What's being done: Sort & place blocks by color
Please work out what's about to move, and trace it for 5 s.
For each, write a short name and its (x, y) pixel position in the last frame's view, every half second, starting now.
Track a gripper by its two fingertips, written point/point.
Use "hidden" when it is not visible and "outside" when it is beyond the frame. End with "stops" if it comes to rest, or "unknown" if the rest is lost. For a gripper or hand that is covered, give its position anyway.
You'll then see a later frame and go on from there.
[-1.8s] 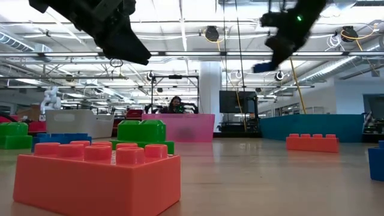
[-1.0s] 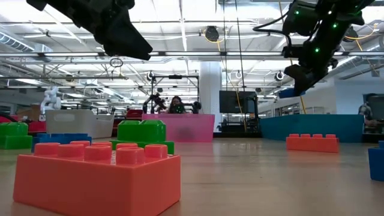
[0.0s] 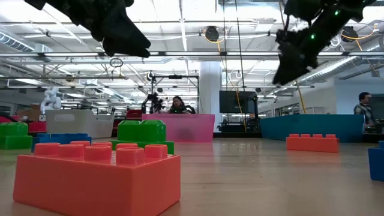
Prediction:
red block: (312, 143) (312, 143) (312, 143) (312, 143) (312, 143) (312, 143) (312, 143) (290, 134) (240, 67) (216, 31) (216, 37)
robot's left gripper: (150, 56)/(151, 46) (131, 77)/(133, 68) (134, 68)/(136, 58) (133, 69)/(135, 59) (145, 64)/(146, 56) (154, 74)/(153, 69) (158, 70)/(159, 66) (160, 68)/(162, 62) (172, 44)/(171, 39) (182, 41)/(182, 34) (200, 51)/(204, 44)
robot's right gripper: (273, 81)/(280, 81) (274, 82)/(271, 86) (280, 83)/(275, 87) (281, 69)/(273, 73) (317, 86)/(301, 89) (323, 120)/(313, 122) (316, 150)/(310, 144) (307, 146)/(302, 142) (228, 66)/(228, 64) (211, 38)/(210, 38) (215, 46)/(213, 46)

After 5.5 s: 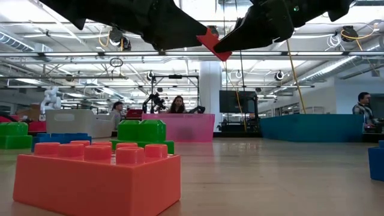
red block: (215, 44) (214, 43) (214, 43) (214, 43) (215, 44) (215, 44) (198, 51) (178, 59) (143, 78) (114, 95) hidden
robot's left gripper: (203, 42)/(207, 31) (204, 44)/(209, 33) (211, 45)/(217, 33) (210, 46)/(217, 34) (212, 41)/(218, 29) (212, 42)/(216, 35) (208, 47)/(213, 42) (183, 53)/(190, 52) (143, 71)/(150, 73) (112, 93)/(119, 95) (102, 99)/(113, 102)
robot's right gripper: (214, 48)/(213, 49) (213, 48)/(212, 48) (213, 47)/(212, 48) (213, 47)/(212, 48) (214, 48)/(213, 49) (213, 48)/(213, 49) (215, 55)/(217, 54) (218, 59)/(223, 56) (220, 63)/(224, 59) stops

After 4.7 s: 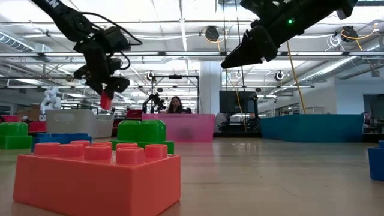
robot's left gripper: (105, 97)/(113, 99) (102, 100)/(115, 103) (128, 87)/(140, 85) (155, 66)/(158, 58) (169, 40)/(168, 29) (147, 47)/(143, 40) (131, 65)/(128, 61) (99, 116)/(89, 117) (24, 105)/outside (21, 116)/outside (28, 134)/outside
robot's right gripper: (222, 65)/(226, 59) (222, 65)/(226, 59) (222, 67)/(227, 61) (222, 69)/(227, 65) (228, 78)/(232, 73) (253, 96)/(253, 90) (266, 101)/(261, 97) (282, 112)/(274, 104) (285, 115)/(276, 106) stops

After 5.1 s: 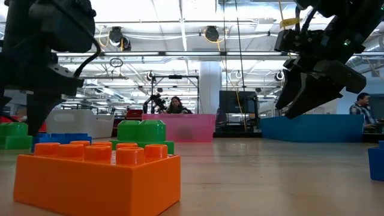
green block: (14, 136) (13, 136) (74, 113) (151, 83) (172, 93) (175, 99) hidden hidden hidden hidden hidden
robot's left gripper: (30, 136)/outside (18, 144)/outside (66, 125)/(54, 128) (165, 84)/(166, 86) (173, 93)/(178, 95) (177, 101)/(181, 103) (174, 99)/(182, 101) (176, 79)/(183, 78) (189, 64)/(193, 60) (155, 60)/(155, 50) (121, 78)/(116, 66)
robot's right gripper: (286, 115)/(277, 106) (285, 115)/(276, 106) (280, 112)/(273, 104) (275, 108)/(269, 101) (272, 108)/(267, 101) (271, 107)/(267, 102) (267, 104)/(265, 100) (266, 103)/(264, 99) (269, 101)/(266, 97) (266, 86)/(262, 87) (247, 66)/(246, 70)

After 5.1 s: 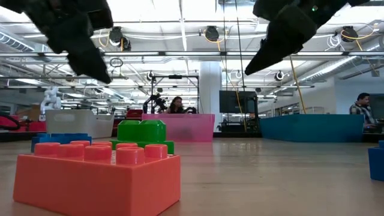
blue block: (61, 143) (61, 143) (61, 143) (61, 143) (63, 143) (64, 143) (100, 131) (165, 81) (180, 59) (194, 38) (203, 30)
robot's left gripper: (111, 83)/(106, 70) (67, 98)/(63, 87) (43, 120)/(39, 111) (42, 123)/(40, 104) (44, 148)/(50, 137) (53, 151)/(60, 145) (94, 140)/(97, 136) (159, 89)/(161, 85) (182, 65)/(185, 59) (197, 43)/(199, 35) (198, 40)/(200, 31)
robot's right gripper: (247, 69)/(246, 72) (246, 72)/(244, 73) (245, 79)/(243, 78) (256, 96)/(250, 91) (261, 104)/(254, 97) (260, 103)/(253, 96) (248, 93)/(244, 88) (224, 52)/(223, 54) (210, 24)/(208, 37) (206, 12)/(204, 28) (205, 12)/(204, 28)

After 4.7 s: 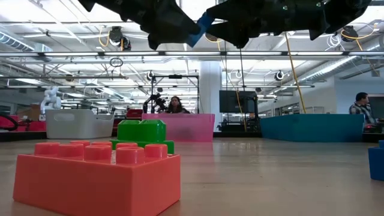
blue block: (200, 29) (206, 31) (208, 38) (208, 38) (214, 54) (239, 74) (274, 89) (301, 104) hidden hidden hidden
robot's left gripper: (197, 41)/(200, 33) (202, 42)/(205, 34) (207, 48)/(210, 40) (208, 44)/(211, 36) (204, 53)/(208, 45) (189, 38)/(197, 36) (180, 56)/(186, 55) (180, 57)/(186, 54) (180, 57)/(186, 54) (178, 60)/(184, 58) (186, 53)/(191, 47)
robot's right gripper: (206, 11)/(204, 27) (205, 10)/(204, 26) (204, 20)/(203, 32) (204, 22)/(203, 32) (206, 41)/(206, 45) (235, 65)/(239, 62) (275, 89)/(280, 85) (290, 99)/(296, 94) (292, 107)/(306, 97) (267, 85)/(277, 82) (280, 63)/(271, 77)

